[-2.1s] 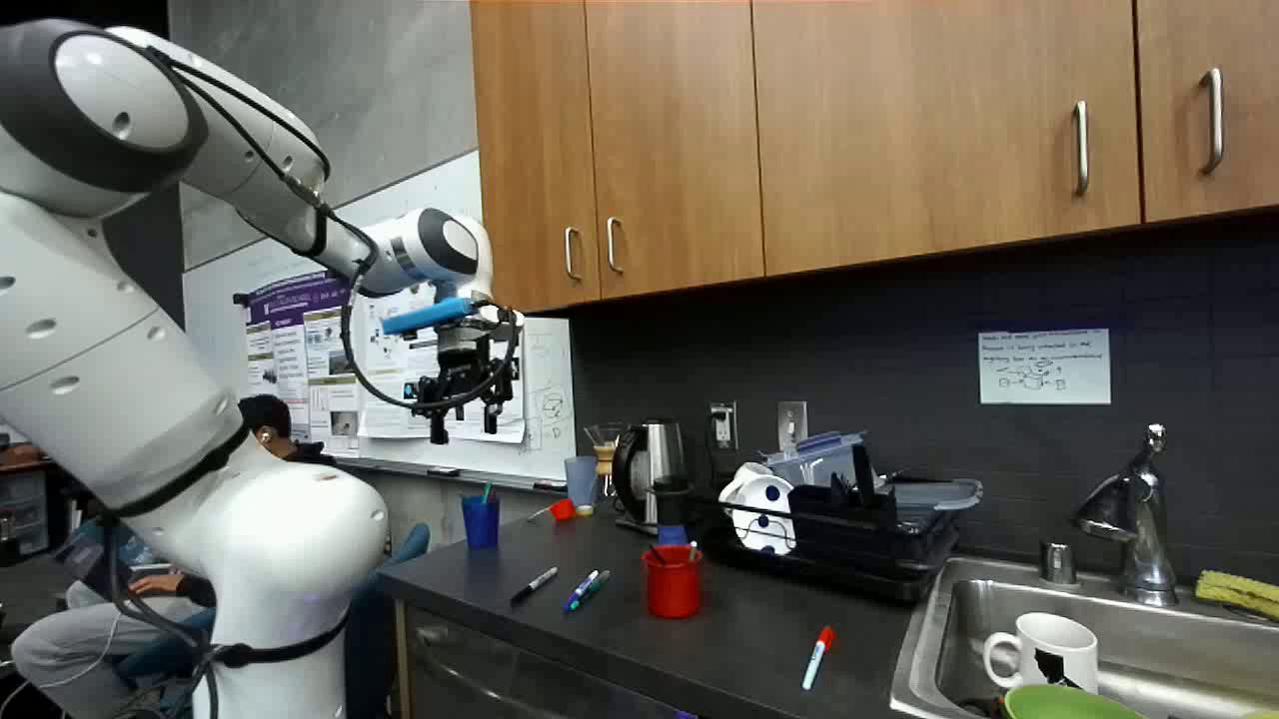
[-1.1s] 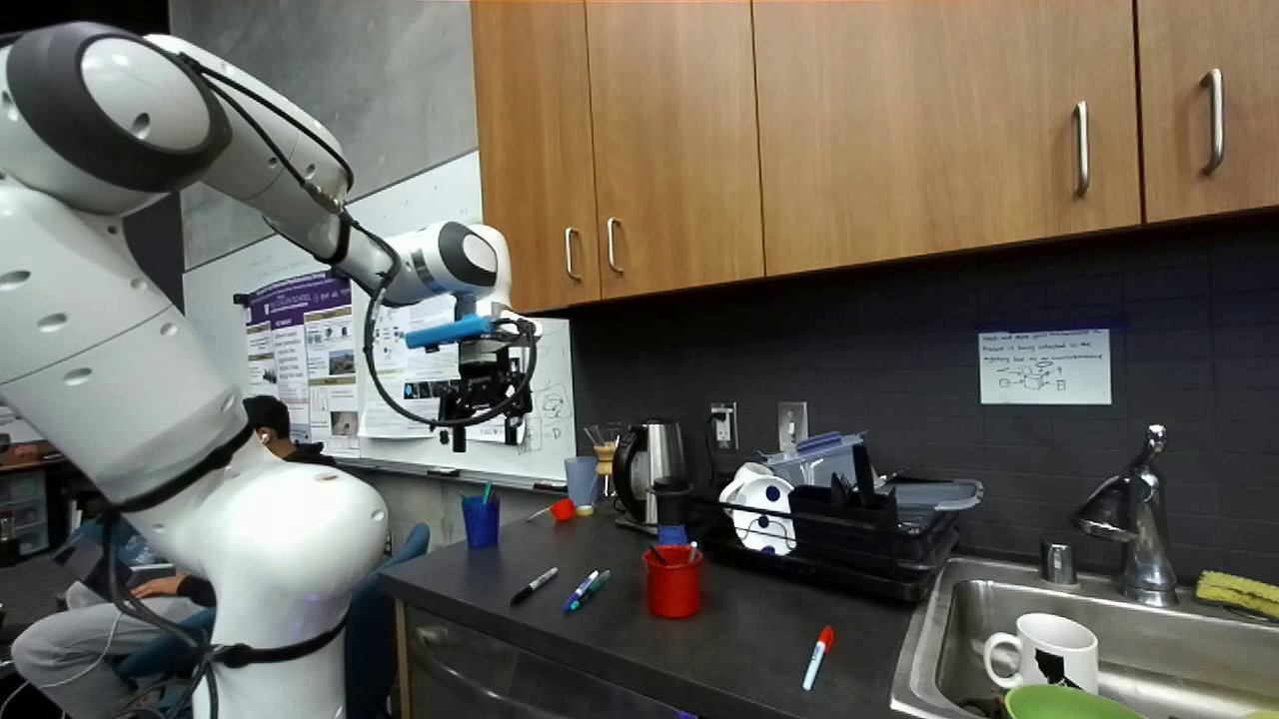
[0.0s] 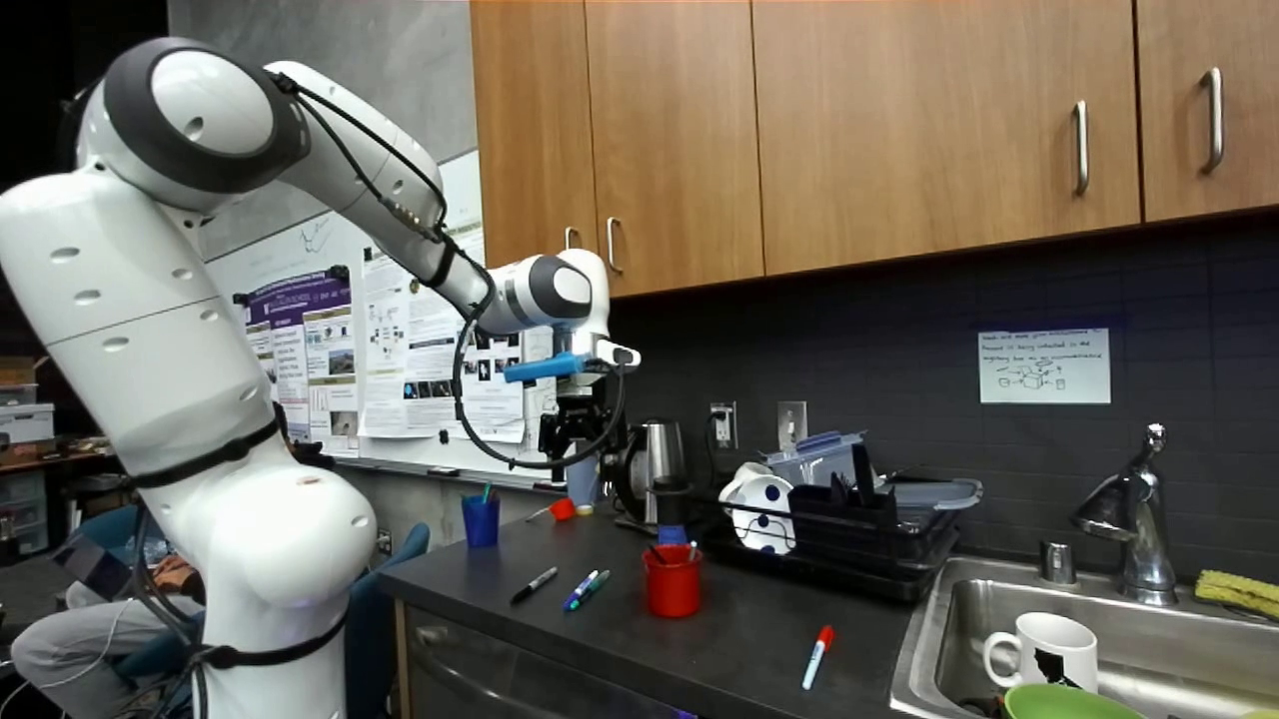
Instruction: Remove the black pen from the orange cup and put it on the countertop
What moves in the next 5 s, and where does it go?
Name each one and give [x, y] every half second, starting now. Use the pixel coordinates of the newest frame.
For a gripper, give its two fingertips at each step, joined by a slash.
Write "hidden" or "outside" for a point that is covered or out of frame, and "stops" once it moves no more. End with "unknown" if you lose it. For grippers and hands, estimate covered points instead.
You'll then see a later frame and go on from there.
black pen: [668, 569] [668, 569] [668, 569] [668, 569] [668, 569] [669, 569] [671, 568] [673, 567] [670, 551] [665, 530] [654, 506]
gripper: [605, 484]/[560, 484] [610, 493]/[565, 492] [628, 524]/[583, 519] [643, 541]/[598, 535] [658, 551]/[612, 543] [662, 557]/[623, 550] [651, 561]/[639, 559] [653, 555]/[648, 554] [656, 535]/[651, 534] [648, 511]/[643, 510] [640, 487]/[635, 486]

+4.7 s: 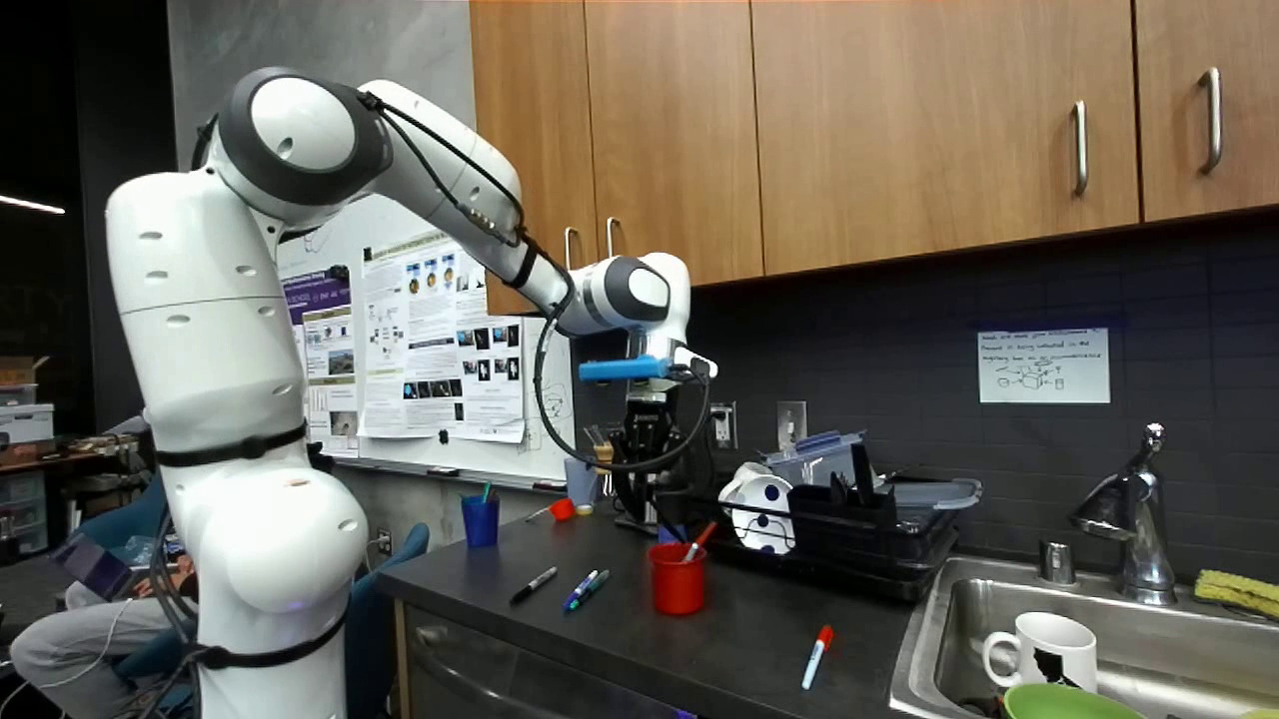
black pen: [664, 523] [650, 498] [634, 475] [607, 472] [581, 484] [556, 498] [539, 501] [520, 500] [506, 509] [500, 529] [498, 543]
gripper: [645, 503]/[640, 502] [637, 478]/[632, 478] [617, 455]/[612, 455] [592, 454]/[587, 454] [568, 470]/[563, 470] [547, 484]/[542, 483] [530, 486]/[525, 486] [507, 483]/[502, 483] [497, 496]/[493, 496] [490, 521]/[486, 521] [488, 540]/[484, 540]

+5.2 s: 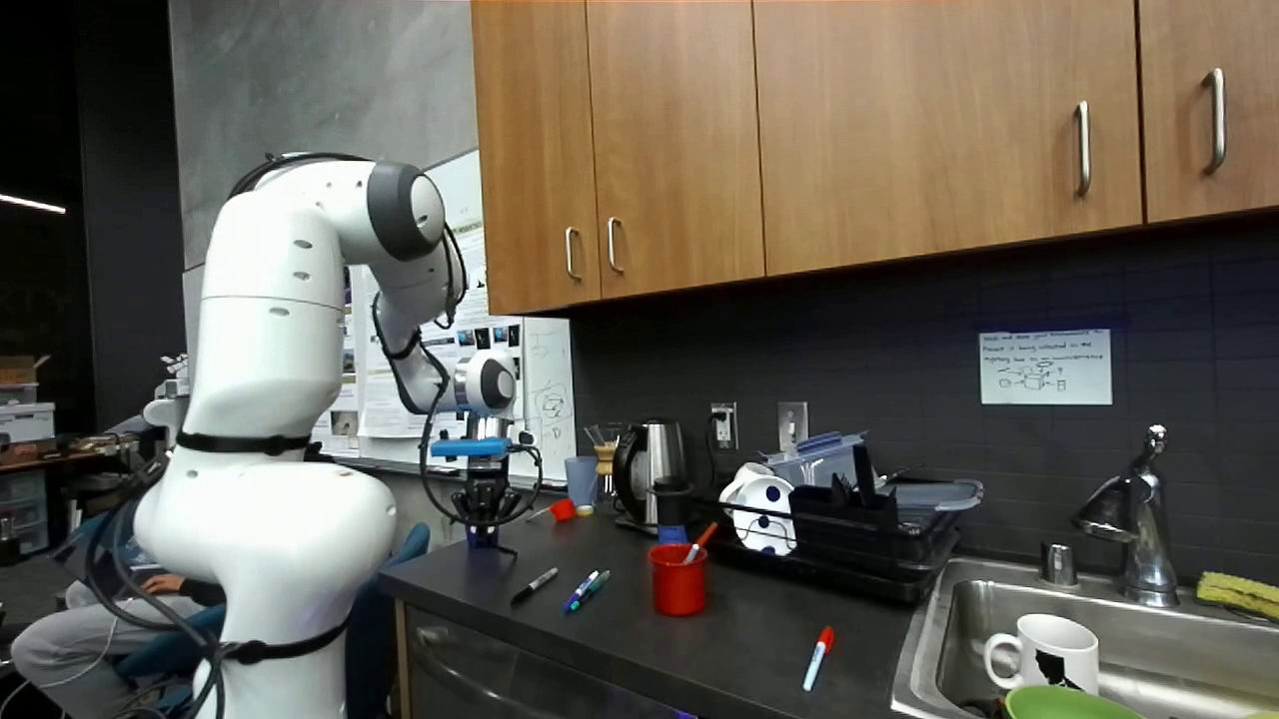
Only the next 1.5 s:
gripper: [487, 548]/[481, 548] [507, 547]/[481, 546] [557, 519]/[518, 513] [592, 497]/[556, 489]

